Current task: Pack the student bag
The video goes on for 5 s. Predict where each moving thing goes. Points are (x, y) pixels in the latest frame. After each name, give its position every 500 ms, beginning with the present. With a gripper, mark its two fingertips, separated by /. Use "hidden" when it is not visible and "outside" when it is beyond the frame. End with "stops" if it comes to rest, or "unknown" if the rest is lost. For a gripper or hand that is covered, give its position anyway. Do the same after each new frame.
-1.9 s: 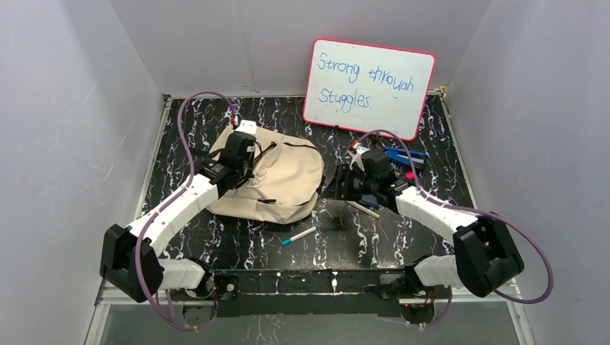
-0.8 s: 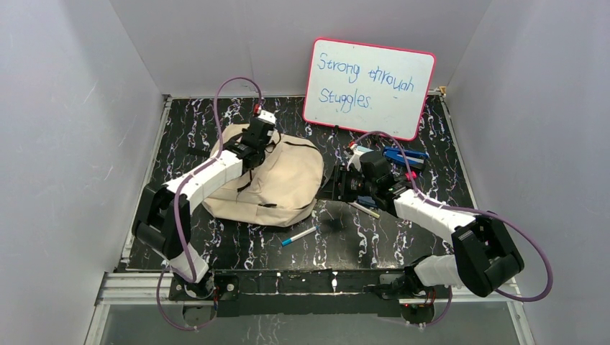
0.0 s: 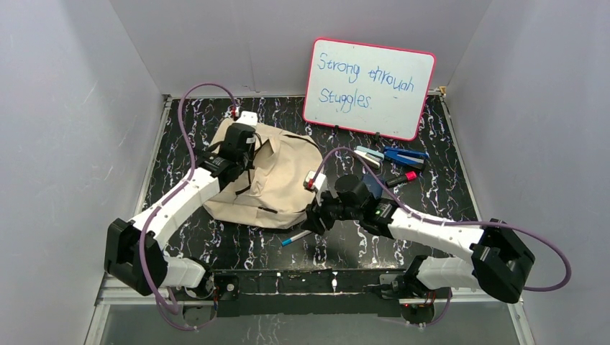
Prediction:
white marker with blue cap: (298, 236) (298, 236) (298, 236) (298, 236) (298, 236) (299, 232) (276, 193) (272, 179) (263, 177) (253, 166) (245, 173)
robot's right gripper: (300, 226)/(306, 214) (304, 246)/(301, 233) (305, 247)/(301, 236) (300, 241)/(296, 231) (295, 237)/(294, 235) (298, 233)/(298, 233) (275, 188)/(275, 188) (273, 175)/(273, 175) (262, 174)/(262, 174) (252, 160)/(252, 160) (243, 152)/(245, 153)

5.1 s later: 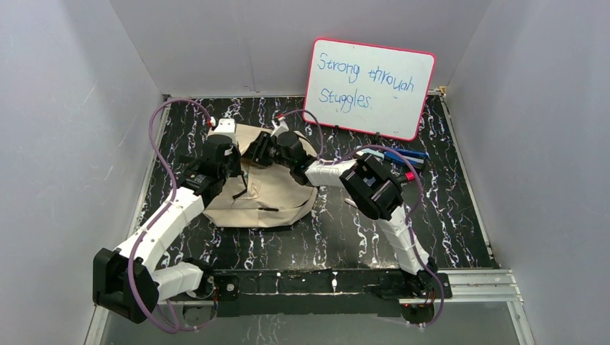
white pen with yellow cap: (362, 209) (362, 209) (362, 209) (362, 209) (362, 209) (362, 209) (362, 209) (359, 208) (350, 207) (328, 195) (295, 176)
robot's right gripper: (239, 153)/(245, 155) (255, 160)/(263, 159) (312, 173)/(330, 168) (344, 203)/(361, 193) (349, 206)/(361, 198) (351, 205)/(359, 200) (349, 208)/(356, 204) (356, 211)/(362, 207) (350, 207)/(353, 206) (330, 196)/(332, 195) (295, 171)/(297, 171)

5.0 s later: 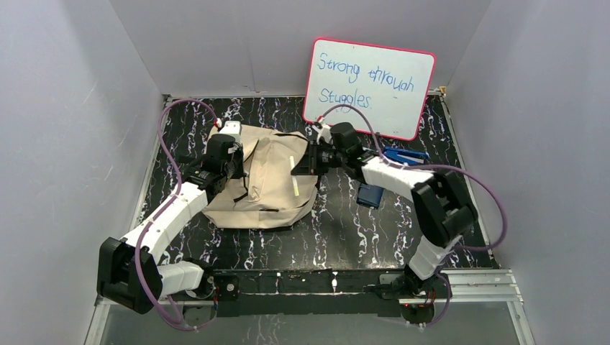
white pen with yellow cap: (294, 175) (270, 172) (258, 168) (254, 162) (251, 165) (247, 169) stops
robot's right gripper: (292, 173)/(293, 173) (268, 169)/(269, 169) (257, 164)/(258, 165) (252, 158)/(253, 159) (247, 152)/(248, 153) (241, 157)/(242, 158) (237, 163)/(242, 166) (245, 164)/(254, 166) (271, 161)/(280, 161) (354, 152)/(373, 157) (386, 167)/(406, 180)

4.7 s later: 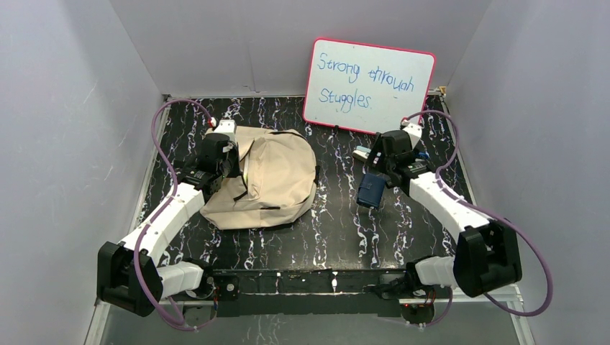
black highlighter with pink cap: hidden hidden hidden hidden hidden (388, 164) (307, 172) (261, 169) (254, 168) (248, 165) (243, 162)
robot's right gripper: (373, 158)/(394, 167) (389, 171)/(407, 185) (394, 177)/(408, 189) (398, 177)/(406, 184) (403, 182)/(409, 187) (391, 162)/(397, 166) (311, 172)/(316, 171) (261, 172)/(265, 172) (251, 167)/(255, 168) (245, 161)/(248, 163) (239, 158)/(242, 160)

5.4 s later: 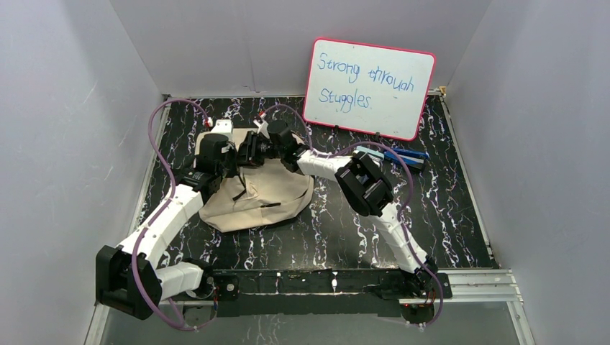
robot's right gripper: (228, 162)/(232, 163) (227, 157)/(242, 159) (244, 159)/(262, 158) (297, 145)/(322, 144) (285, 155)/(299, 154) (239, 163)/(249, 160) (242, 164)/(250, 162) (243, 164)/(252, 162) (246, 163)/(255, 160) (247, 163)/(253, 160) (255, 162)/(255, 162)

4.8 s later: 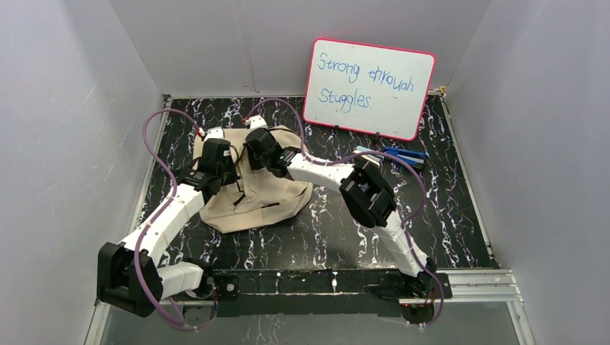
beige backpack: (254, 179) (254, 179) (254, 179) (254, 179) (255, 181) (256, 183) (259, 185) (260, 185) (261, 185) (263, 185) (272, 185)
robot's left gripper: (231, 174)/(232, 173) (234, 175)/(236, 175) (234, 175)/(236, 175) (234, 175)/(235, 175) (234, 175)/(236, 175) (242, 178)/(244, 177) (253, 173)/(257, 172) (250, 160)/(260, 156) (242, 176)/(254, 174) (249, 192)/(261, 193) (260, 199)/(271, 203)
robot's right gripper: (252, 160)/(252, 160) (262, 169)/(262, 169) (251, 185)/(259, 182) (239, 187)/(251, 182) (252, 183)/(252, 183) (265, 188)/(265, 188) (269, 189)/(269, 189) (267, 188)/(273, 187) (294, 188)/(313, 187) (308, 196)/(324, 201) (323, 190)/(323, 190)

